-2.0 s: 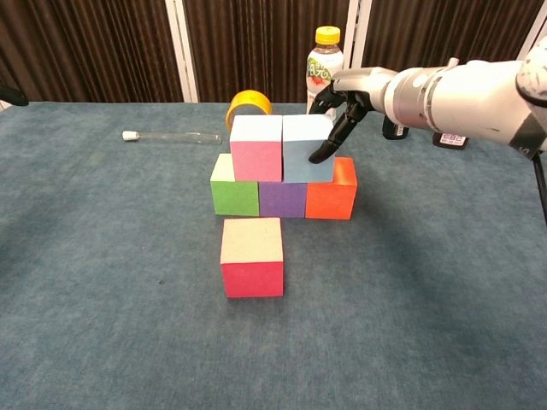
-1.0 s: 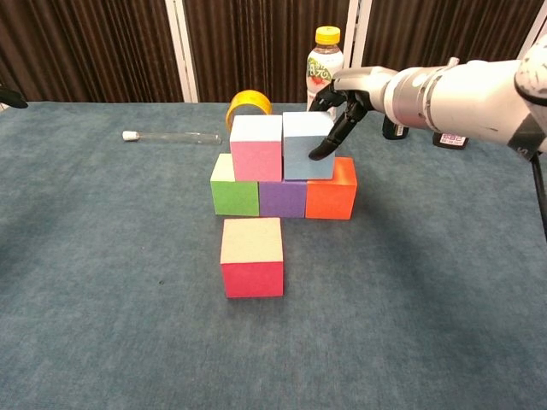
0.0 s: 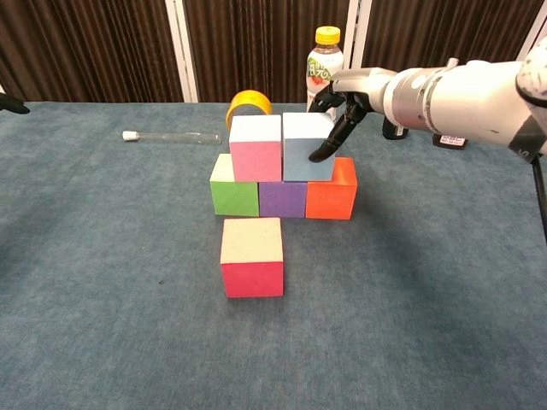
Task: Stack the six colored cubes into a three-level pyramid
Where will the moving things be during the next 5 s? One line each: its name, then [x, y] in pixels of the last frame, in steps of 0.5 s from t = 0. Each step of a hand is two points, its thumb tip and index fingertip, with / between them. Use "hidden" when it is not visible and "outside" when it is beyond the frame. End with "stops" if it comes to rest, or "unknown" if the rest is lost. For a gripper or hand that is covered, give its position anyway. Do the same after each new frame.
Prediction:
left robot hand: [0, 162]/[30, 111] [0, 165]/[30, 114] [0, 167]/[30, 115] [0, 167]/[27, 115] [0, 167]/[25, 115] [0, 169]/[23, 118] [0, 172]/[23, 121] [0, 173]/[24, 121] [74, 244]/[123, 180] [176, 269]/[225, 195] [233, 275]/[270, 207]
right robot hand: [309, 159]/[308, 116] [309, 163]/[305, 117] [311, 163]/[303, 116] [303, 159]/[300, 94] [294, 159]/[290, 97] [290, 159]/[285, 97] [291, 161]/[286, 97] [347, 118]/[336, 35] [469, 109]/[456, 18] [531, 120]/[517, 31] [545, 126]/[533, 43]

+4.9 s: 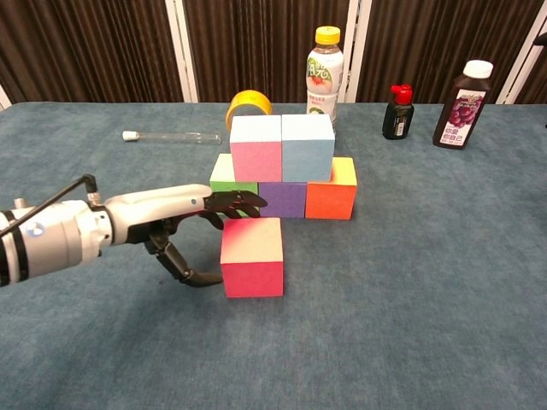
red cube: [252, 257] [257, 254] [209, 85] [254, 85] [289, 88] [284, 97] [283, 98] [282, 102] stops
left robot hand: [227, 278]/[268, 204] [254, 266]/[278, 218] [197, 85]/[225, 33] [247, 84]/[268, 41] [286, 85]/[303, 50] [279, 95]/[301, 61] [276, 95]/[300, 63] [275, 100]/[299, 68] stops

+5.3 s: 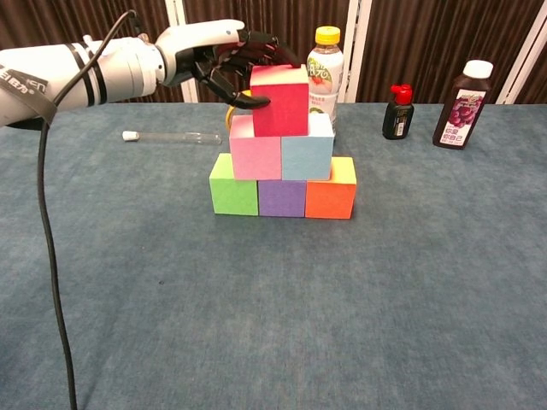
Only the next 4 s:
left robot hand: [270, 102]/[300, 67] [264, 106]/[297, 47] [268, 96]/[296, 44] [270, 97]/[296, 44] [268, 100]/[291, 46] [267, 103]/[291, 50] [264, 104]/[290, 40] [230, 88]/[254, 16] [92, 54]/[111, 0]

